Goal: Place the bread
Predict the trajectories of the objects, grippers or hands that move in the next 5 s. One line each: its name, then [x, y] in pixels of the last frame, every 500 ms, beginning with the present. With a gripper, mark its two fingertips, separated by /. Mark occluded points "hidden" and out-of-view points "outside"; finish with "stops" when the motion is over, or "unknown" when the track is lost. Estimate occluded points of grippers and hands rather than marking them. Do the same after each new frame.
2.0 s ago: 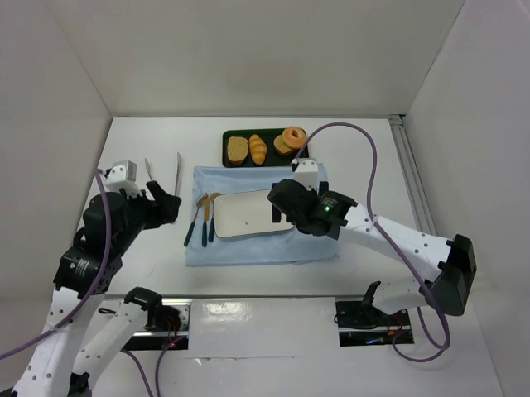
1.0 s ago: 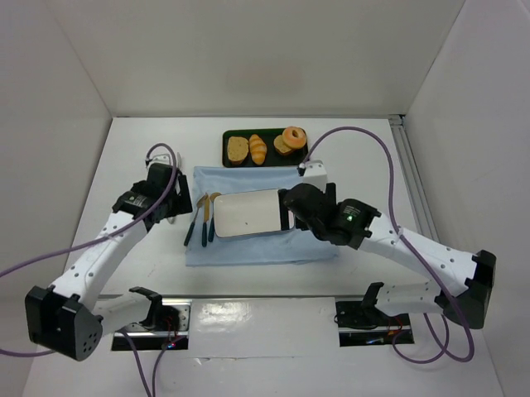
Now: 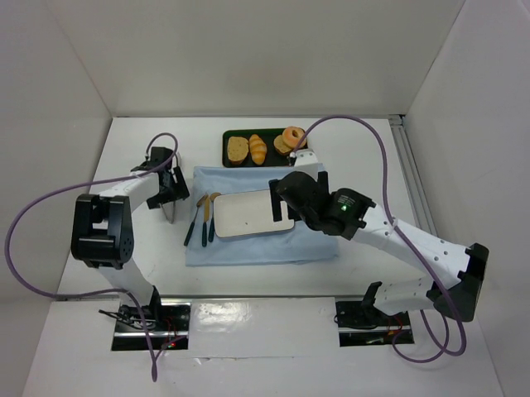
metal tongs: [167, 187] [165, 184] [165, 182] [169, 182] [173, 180] [211, 155] [236, 148] [258, 148] [278, 137] [268, 137] [268, 141]
robot's left gripper: [160, 206]/[182, 198] [157, 200]/[177, 192] [159, 195]/[176, 188] [166, 193]/[177, 189] [169, 190]/[180, 186] [199, 161]/[210, 159] [226, 155]/[237, 154] [249, 156]/[259, 155] [267, 142]/[277, 142] [258, 143]/[270, 143] [258, 148]/[271, 148]
robot's right gripper: [277, 206]/[309, 200] [279, 201]/[311, 196] [280, 199]/[312, 194] [280, 199]/[312, 194] [279, 201]/[311, 196] [281, 197]/[314, 193] [299, 180]/[332, 179] [306, 175]/[340, 175] [310, 173]/[343, 174] [317, 170]/[350, 173] [321, 171]/[353, 174]

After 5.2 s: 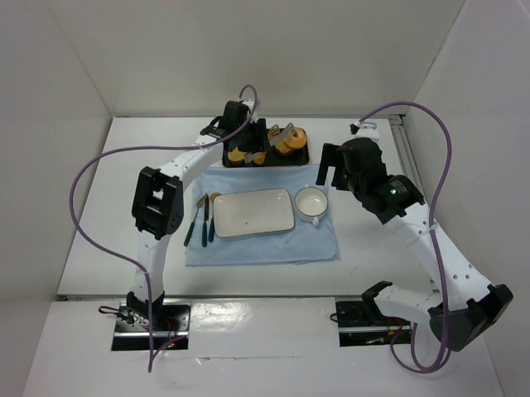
metal tongs: [268, 143] [270, 146] [267, 145] [257, 146] [239, 180] [222, 225] [223, 230] [226, 230] [224, 228] [215, 218] [193, 213]
orange bagel: [294, 137] [294, 137] [291, 130] [285, 128] [271, 159] [251, 206] [250, 213] [253, 215] stops
robot's left gripper: [258, 148]/[271, 148] [263, 154]/[270, 154] [264, 155]/[268, 155] [254, 141]/[258, 141] [239, 192]/[244, 193] [215, 233]/[220, 234] [220, 232]/[225, 233] [219, 234]/[228, 236] [214, 234]/[227, 236] [204, 225]/[218, 226] [184, 217]/[196, 216]
robot's right gripper: [321, 171]/[352, 175] [321, 172]/[352, 175] [320, 175]/[351, 178] [316, 171]/[347, 175] [301, 164]/[330, 168] [296, 152]/[325, 156] [297, 150]/[326, 154] [295, 150]/[324, 154] [294, 153]/[322, 157] stops

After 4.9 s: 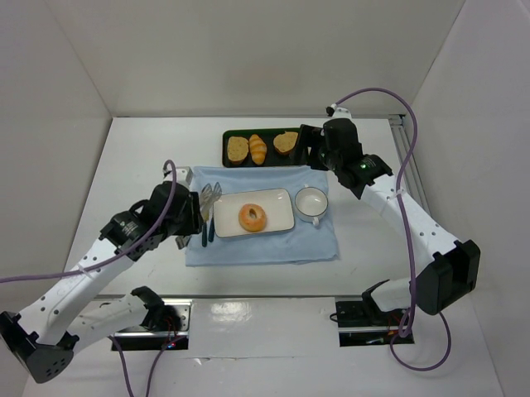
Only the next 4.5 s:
metal tongs: [199, 214] [174, 209] [159, 202] [161, 202] [163, 201] [164, 196] stops
robot's left gripper: [190, 220]/[202, 220] [168, 215]/[179, 213] [156, 210]/[166, 207] [158, 206]/[166, 203] [161, 213]/[169, 211] [159, 206]/[168, 205] [157, 207]/[174, 203] [158, 213]/[181, 207] [151, 204]/[176, 197] [145, 180]/[171, 169]

